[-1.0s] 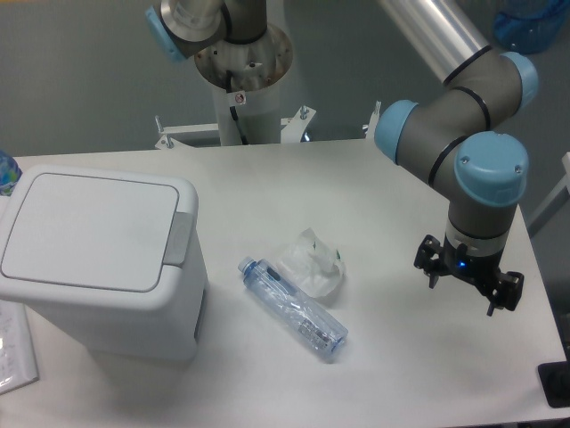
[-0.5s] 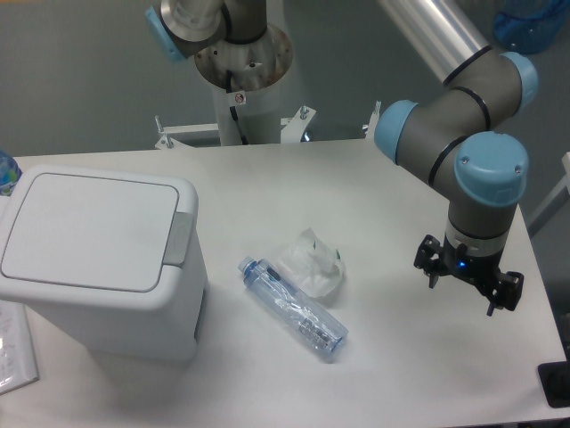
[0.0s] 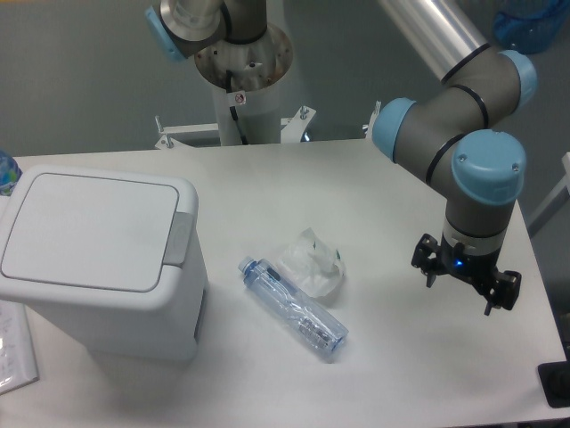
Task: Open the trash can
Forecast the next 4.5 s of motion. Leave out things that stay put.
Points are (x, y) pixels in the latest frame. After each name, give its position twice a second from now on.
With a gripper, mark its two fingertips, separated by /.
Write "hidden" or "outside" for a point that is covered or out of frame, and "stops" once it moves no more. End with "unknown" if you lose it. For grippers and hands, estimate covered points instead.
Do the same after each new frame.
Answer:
white trash can lid: (90, 232) (90, 232) (90, 232) (90, 232) (90, 232) (90, 232) (84, 229) (36, 205) (14, 194) (14, 194)
gripper: (489, 307)/(435, 282) (474, 313)/(420, 288) (444, 325)/(385, 309) (410, 337)/(347, 332) (317, 283)/(253, 267) (268, 272)/(203, 251) (254, 263)/(191, 242) (251, 265)/(189, 243) (255, 266)/(192, 244) (375, 293)/(311, 281)

